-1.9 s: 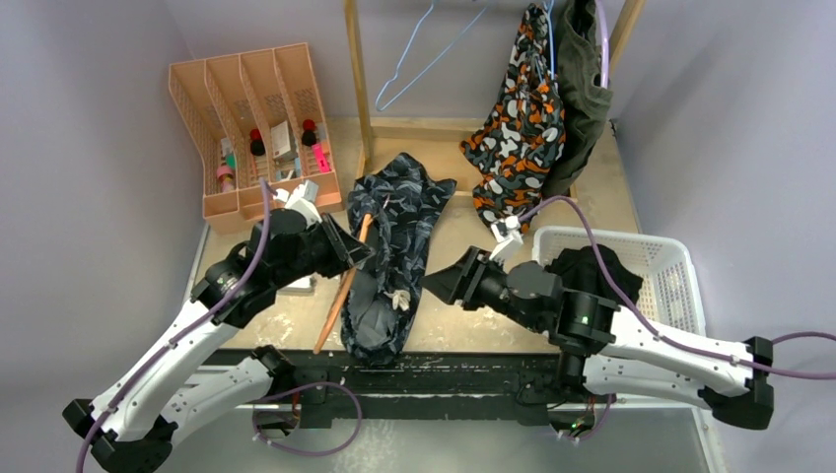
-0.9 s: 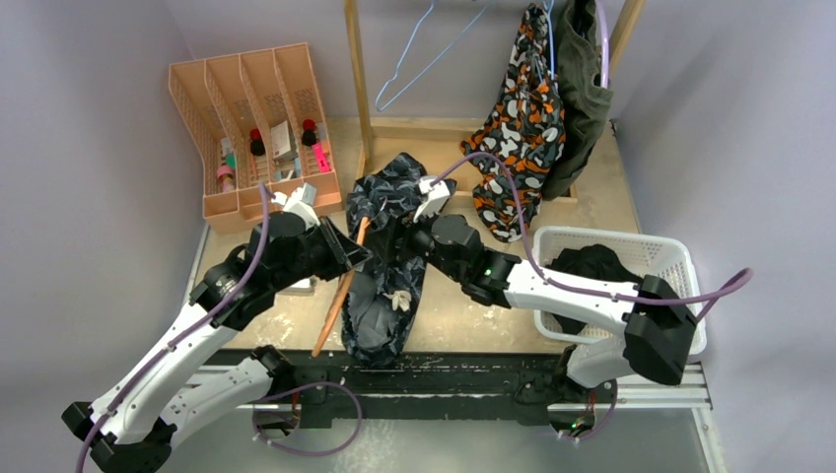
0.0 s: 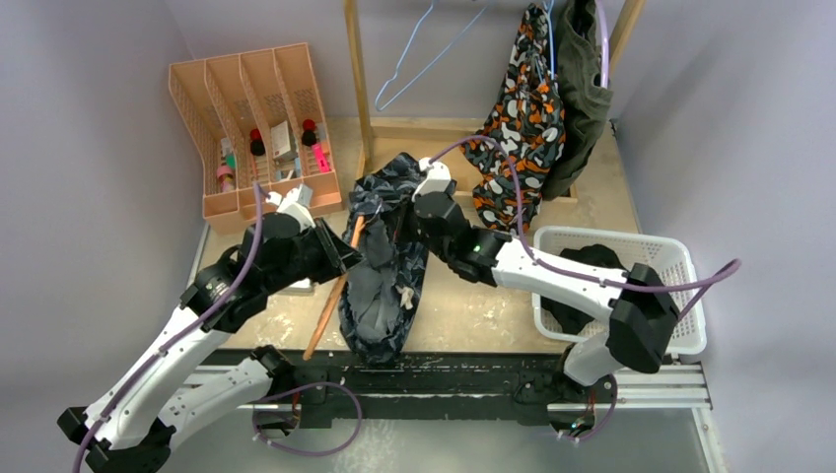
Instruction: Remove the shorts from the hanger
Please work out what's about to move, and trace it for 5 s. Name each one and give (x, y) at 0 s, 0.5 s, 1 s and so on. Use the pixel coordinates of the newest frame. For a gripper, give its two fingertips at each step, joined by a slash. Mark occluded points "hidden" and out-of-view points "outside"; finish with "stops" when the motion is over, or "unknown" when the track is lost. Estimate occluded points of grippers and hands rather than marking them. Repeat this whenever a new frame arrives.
dark leaf-print shorts: (388, 253) (391, 251) (398, 233) (403, 232) (407, 236) (418, 246) stops
orange hanger: (334, 287) (341, 281) (316, 263) (326, 258) (308, 260) (302, 260) (305, 260) (305, 262) (303, 264) (299, 265) (295, 261)
robot's left gripper: (362, 256)/(364, 255) (372, 265)/(374, 265) (333, 244)/(335, 244) (360, 244)/(362, 244) (327, 237)/(330, 236) (323, 235)/(326, 234) (321, 235)/(323, 233) (310, 231)/(312, 229) (306, 232)/(308, 230) (304, 234)/(306, 232) (299, 234)/(300, 232)
robot's right gripper: (387, 214)/(388, 214) (420, 196)/(420, 196) (445, 218)/(445, 218) (453, 230)/(453, 230) (470, 232)/(470, 232) (439, 246)/(439, 246) (389, 279)/(407, 272) (370, 280)/(387, 270) (336, 305)/(356, 288) (317, 317)/(338, 299) (304, 310)/(320, 299)

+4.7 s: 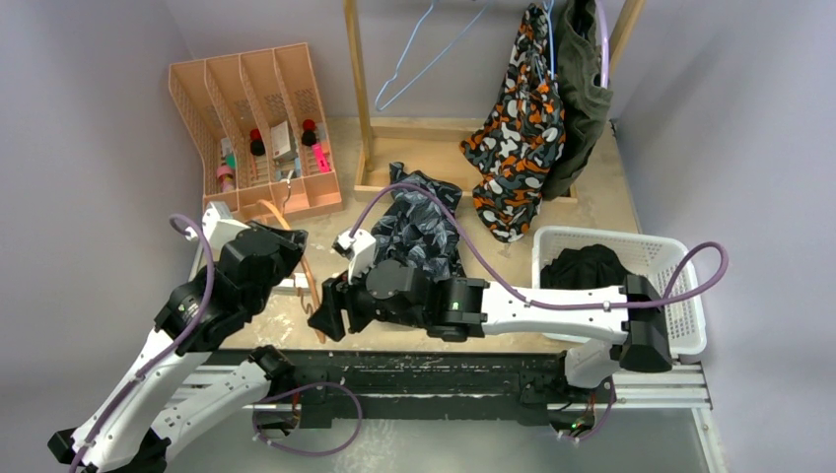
orange hanger: (298, 265) (293, 259) (289, 254) (345, 251) (396, 248) (436, 227) (461, 177) (475, 127) (489, 78) (502, 46) (515, 32)
robot's left gripper: (302, 234)/(304, 232) (296, 235)/(298, 232) (299, 232)/(300, 229) (312, 236)/(321, 221) (301, 242)/(318, 221) (287, 249)/(315, 228) (280, 246)/(312, 226) (282, 251)/(318, 237) (273, 259)/(311, 245) stops
robot's right gripper: (311, 318)/(331, 302) (307, 308)/(320, 299) (321, 300)/(324, 298) (365, 297)/(369, 296) (404, 288)/(408, 288) (441, 275)/(445, 276) (463, 219)/(467, 219) (482, 161)/(485, 162) (495, 124)/(499, 124) (504, 106)/(508, 107) (512, 102)/(516, 102)

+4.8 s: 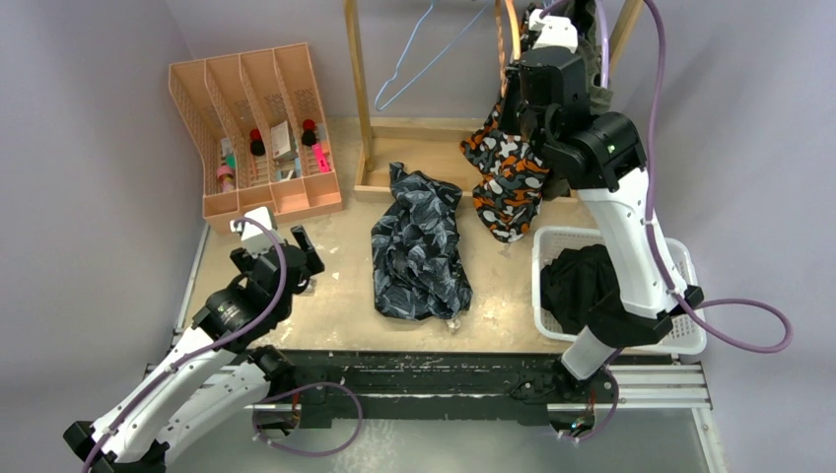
orange hanger: (511, 35) (522, 26) (524, 21) (518, 23) (513, 32) (513, 43) (510, 52) stops
robot's right gripper: (507, 103)/(512, 103) (515, 98)/(519, 99) (517, 84)/(521, 84) (512, 86)/(516, 87) (505, 90)/(509, 91) (495, 105)/(521, 105) (485, 175)/(508, 172) (437, 255)/(465, 249) (401, 282)/(439, 273) (399, 282)/(437, 272) (420, 284)/(433, 282)

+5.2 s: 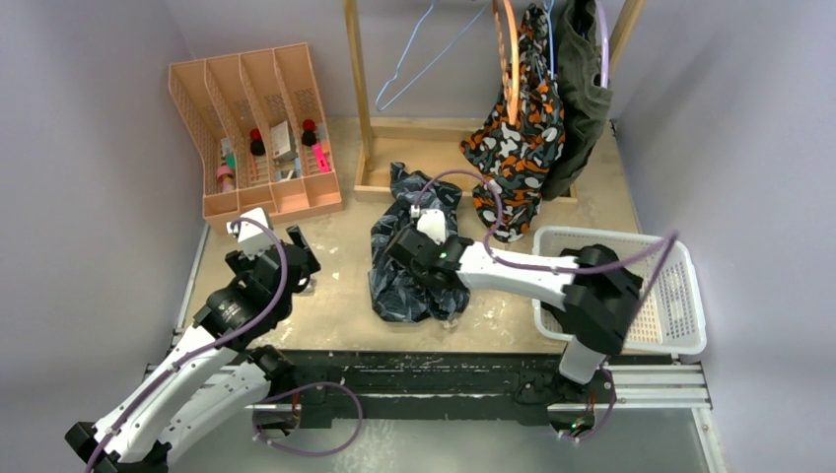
dark leaf-print shorts: (418, 250) (422, 238) (430, 269) (428, 297) (428, 303) (428, 305) (424, 301) (402, 284) (410, 297) (417, 304) (418, 304)
robot's right gripper: (427, 274)/(428, 274) (431, 249)/(433, 248) (437, 241)/(438, 240) (447, 271)/(449, 271) (425, 290)/(461, 287) (409, 316)/(446, 307) (435, 309)/(437, 309) (410, 280)/(411, 280) (428, 309)/(444, 308) (407, 293)/(445, 289) (418, 302)/(442, 298)

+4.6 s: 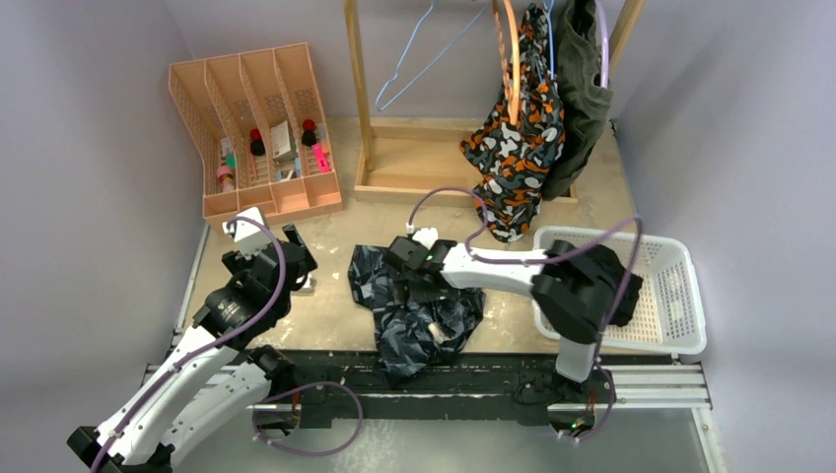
dark leaf-print shorts: (417, 304) (419, 304) (429, 299) (451, 287) (484, 272) (535, 241) (596, 230) (598, 255) (597, 273) (603, 277) (609, 285)
robot's right gripper: (407, 299)/(444, 294) (426, 299)/(438, 297) (438, 292)/(443, 292) (458, 280)/(463, 280) (495, 264)/(500, 265) (547, 230)/(553, 233) (636, 207)/(642, 212) (617, 236)/(622, 240) (627, 261)/(630, 266) (626, 239)/(644, 271) (605, 217)/(621, 235)

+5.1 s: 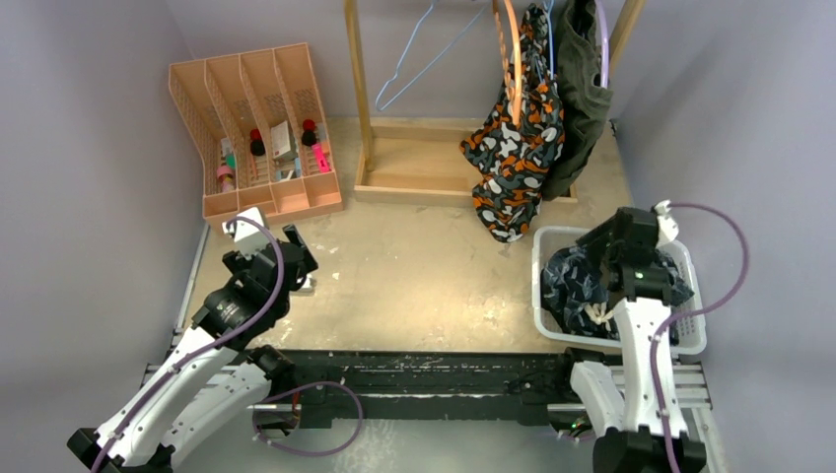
robot's right gripper: (585, 239)/(599, 256) (590, 237)/(602, 260) (585, 247)/(597, 270) (575, 246)/(586, 269) (567, 212)/(583, 226) (556, 197)/(574, 201) (521, 174)/(543, 175) (553, 134)/(580, 137) (550, 106)/(575, 109) (546, 94)/(565, 96) (545, 92)/(560, 93)

